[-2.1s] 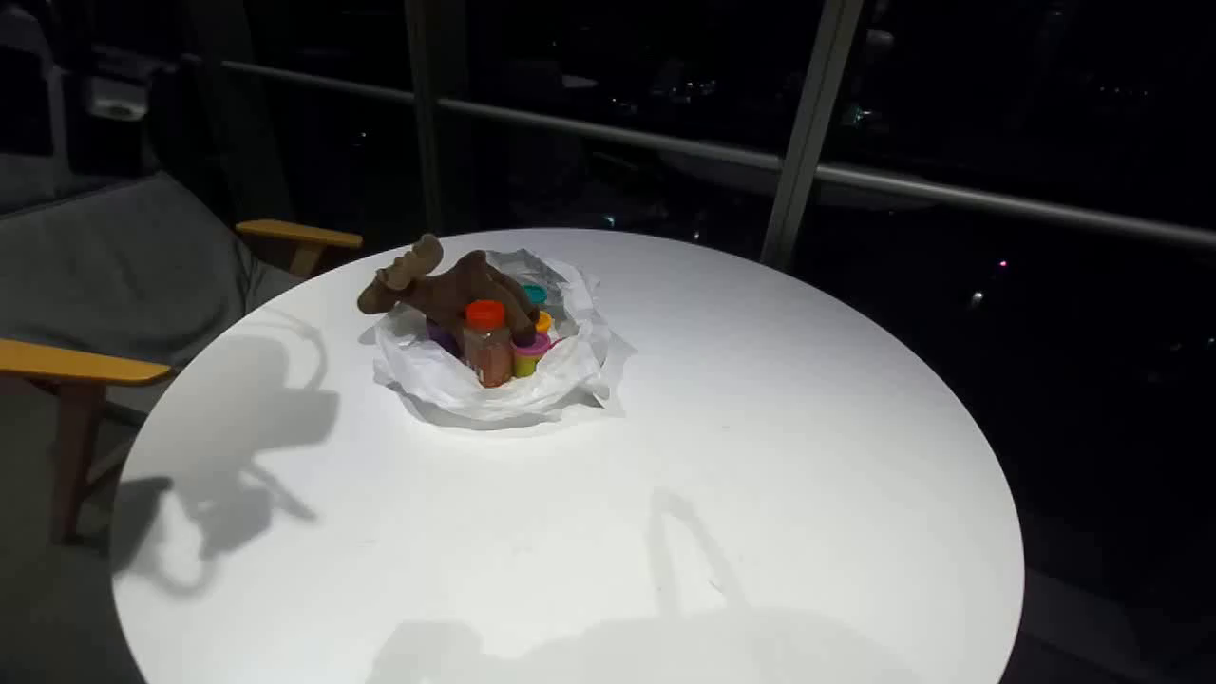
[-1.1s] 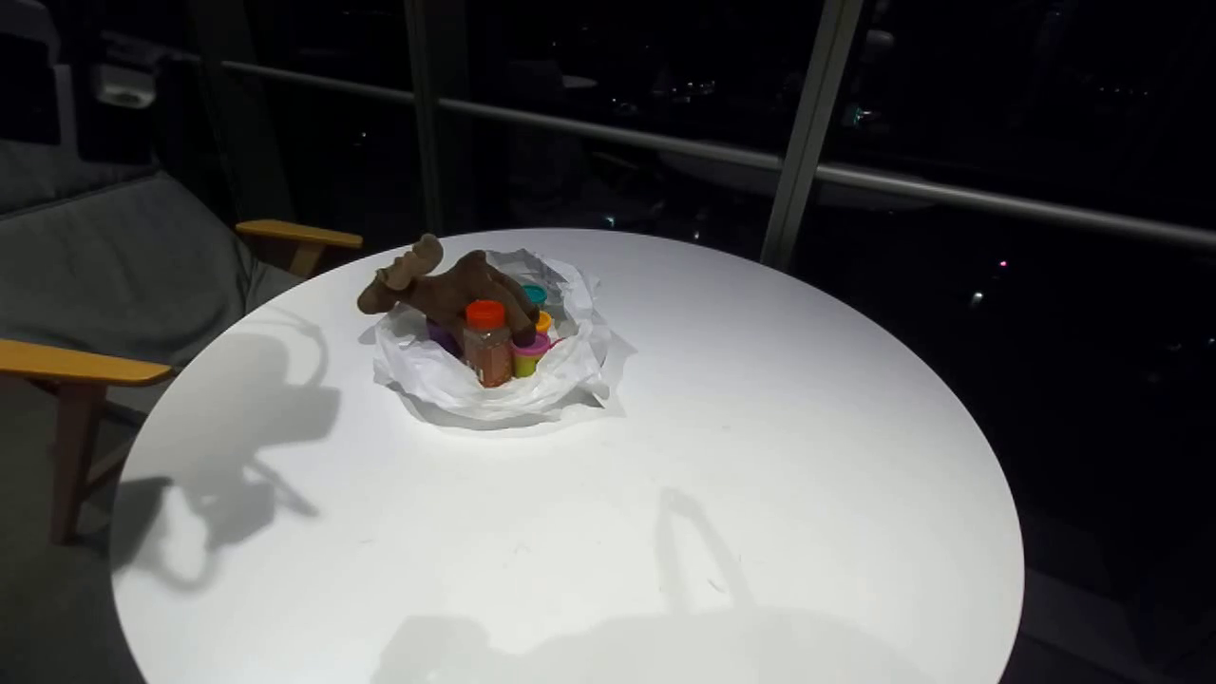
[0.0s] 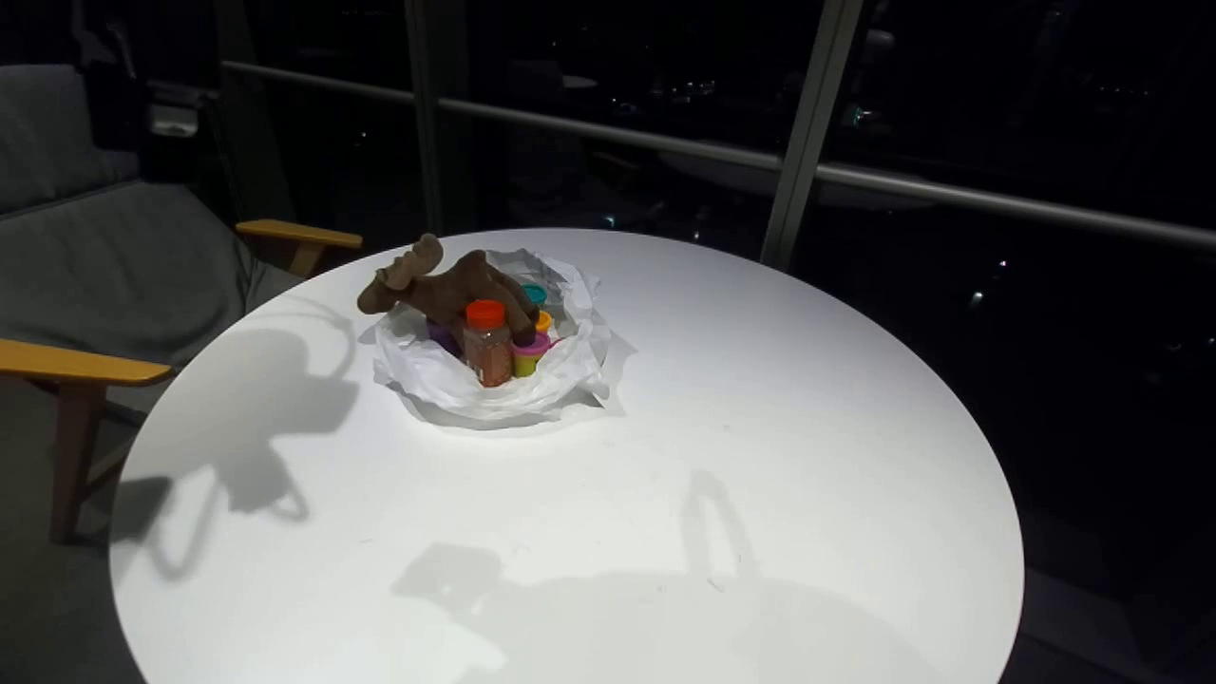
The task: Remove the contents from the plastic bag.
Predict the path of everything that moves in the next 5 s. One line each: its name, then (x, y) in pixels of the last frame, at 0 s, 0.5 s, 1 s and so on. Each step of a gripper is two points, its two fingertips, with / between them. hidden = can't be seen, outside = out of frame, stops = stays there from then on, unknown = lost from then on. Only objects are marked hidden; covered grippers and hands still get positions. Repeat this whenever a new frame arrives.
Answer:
brown plush moose: (452, 295) (452, 295) (452, 295) (451, 295) (450, 294) (451, 262) (456, 196) (495, 336) (509, 466) (505, 521) (505, 521)
gripper: (183, 181)/(134, 152) (296, 239)/(288, 207) (388, 244)/(383, 220) (460, 281)/(453, 256) (494, 292)/(490, 278) (483, 252)/(482, 247) (505, 173)/(504, 170) (572, 321)/(572, 316) (565, 380)/(553, 360) (457, 257)/(435, 240) (445, 252)/(412, 223)

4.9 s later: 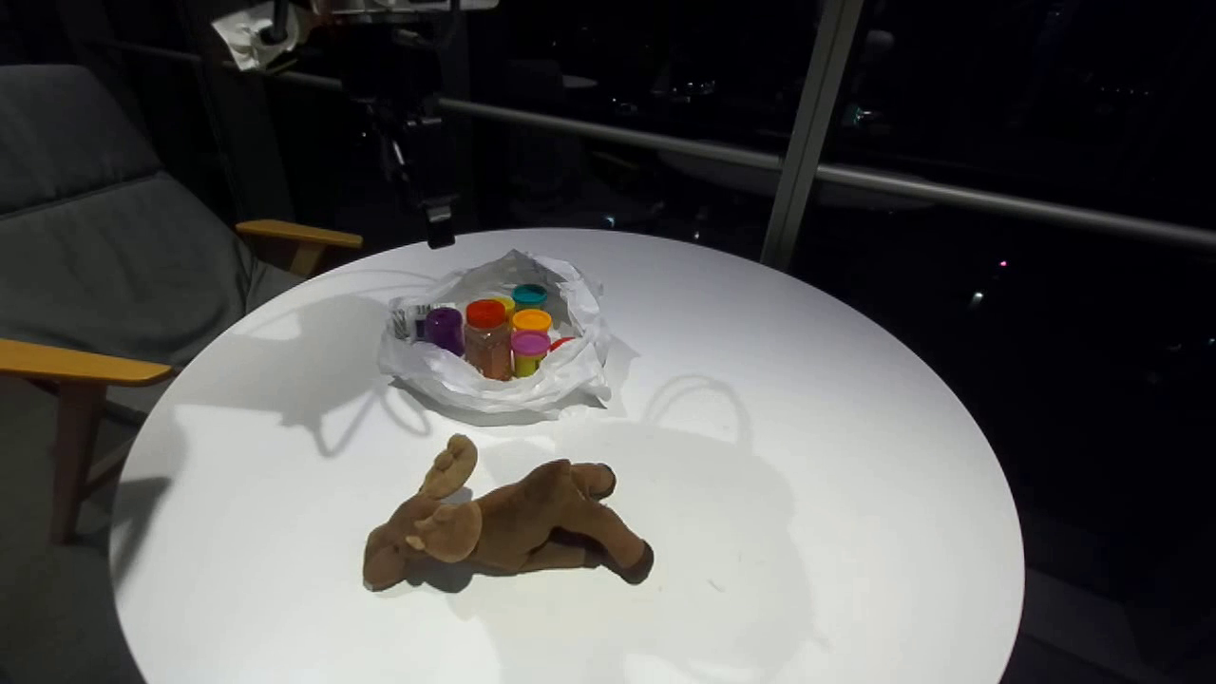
spice jar with red lid: (488, 340) (488, 340) (488, 340) (489, 340) (499, 338) (531, 331) (564, 325) (602, 347) (645, 403) (676, 442) (680, 444)
gripper: (445, 244)/(416, 219) (451, 298)/(406, 269) (480, 325)/(431, 302) (514, 330)/(466, 310) (502, 336)/(475, 326) (518, 281)/(489, 271) (575, 274)/(542, 259) (643, 336)/(611, 317) (685, 420)/(655, 396) (697, 442)/(667, 415) (752, 411)/(695, 364)

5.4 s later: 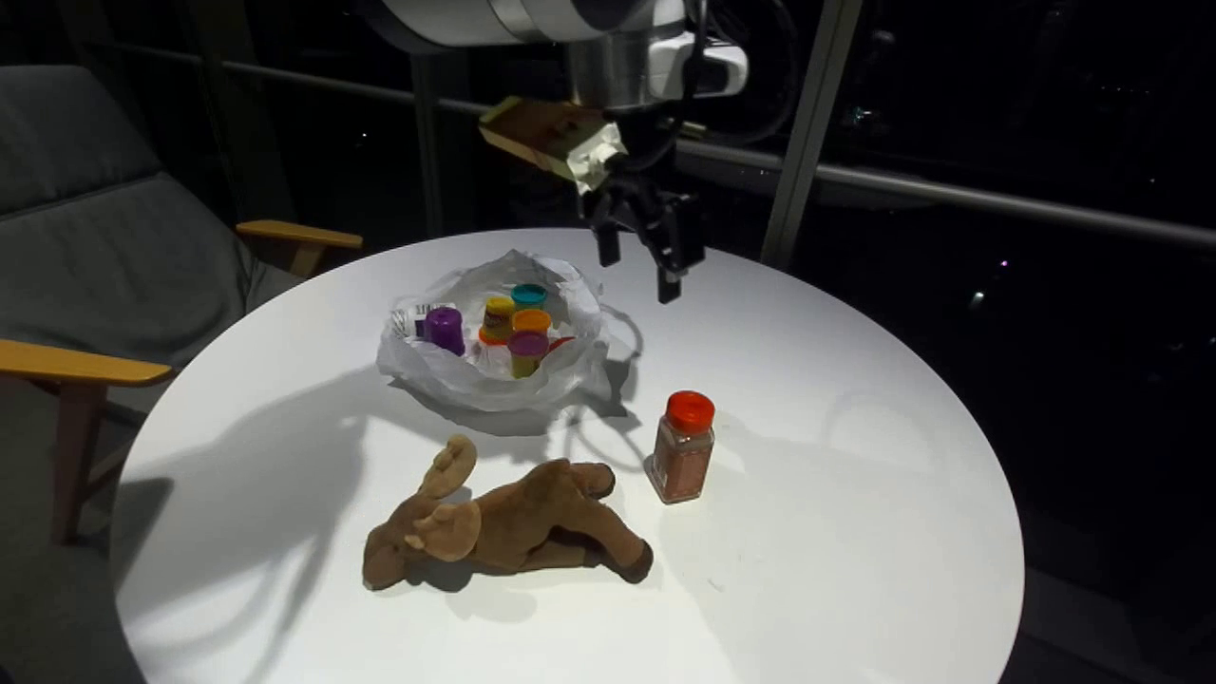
yellow tub with pink lid: (528, 353) (528, 353) (528, 353) (528, 353) (528, 353) (533, 350) (554, 336) (576, 321) (568, 350) (522, 430) (510, 447)
gripper: (671, 301)/(615, 268) (520, 292)/(460, 270) (508, 335)/(445, 317) (540, 349)/(479, 332) (557, 355)/(498, 338) (556, 366)/(510, 352) (562, 356)/(534, 349) (608, 295)/(576, 288) (595, 373)/(560, 362) (546, 450)/(515, 433) (534, 470)/(503, 448)

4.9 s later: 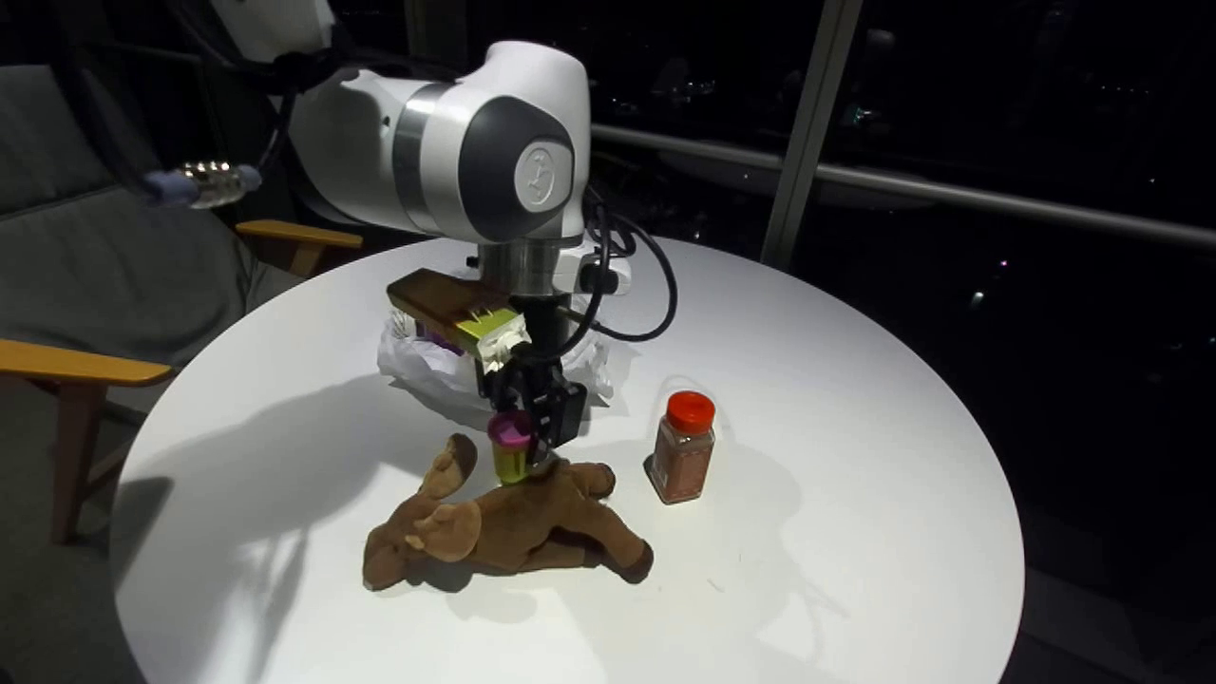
purple plastic container: (445, 332) hidden (445, 332) (445, 332) (445, 332) (445, 332) (448, 332) (461, 325) (465, 298) (426, 367) (380, 450)
gripper: (537, 464)/(510, 445) (553, 443)/(501, 410) (532, 334)/(476, 306) (455, 315)/(391, 294) (445, 325)/(382, 310) (476, 327)/(416, 313) (479, 334)/(434, 323) (482, 329)/(451, 322) (495, 295)/(461, 292) (409, 355)/(370, 349) (404, 451)/(370, 436)

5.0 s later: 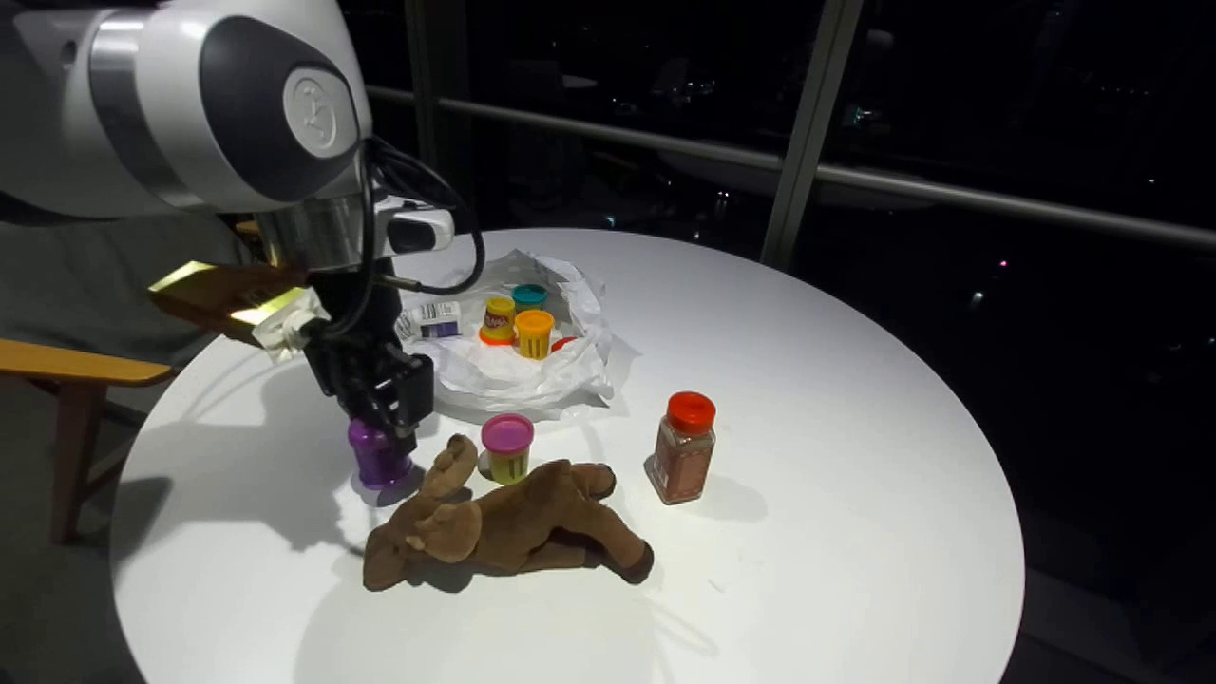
purple plastic container: (380, 450) (402, 467) stops
gripper: (404, 451)/(370, 436) (425, 468)/(390, 445) (423, 379)/(373, 349) (418, 338)/(376, 314) (440, 342)/(408, 314) (436, 318)/(411, 290) (443, 340)/(420, 312) (468, 339)/(444, 312) (479, 358)/(455, 331) (458, 335)/(440, 310) (437, 333)/(427, 309)

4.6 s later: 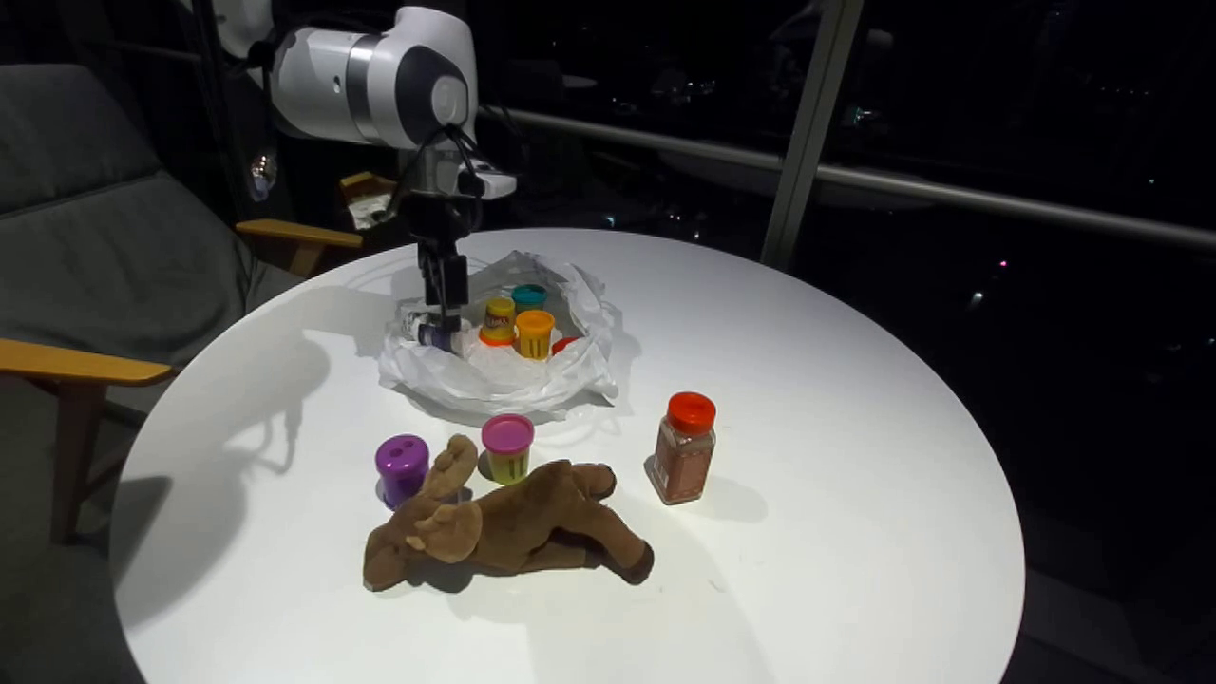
white pill bottle: (437, 331) (439, 331) (441, 332) (440, 332) (439, 309) (419, 277) (353, 318) (294, 421) (317, 448) (324, 453) (331, 456)
gripper: (451, 330)/(435, 305) (437, 338)/(428, 313) (447, 337)/(446, 309) (451, 344)/(454, 321) (452, 337)/(455, 321) (453, 272)/(454, 257) (371, 308)/(373, 292) (319, 459)/(315, 437) (349, 455)/(339, 431) (367, 386)/(347, 348) (408, 279)/(376, 249)

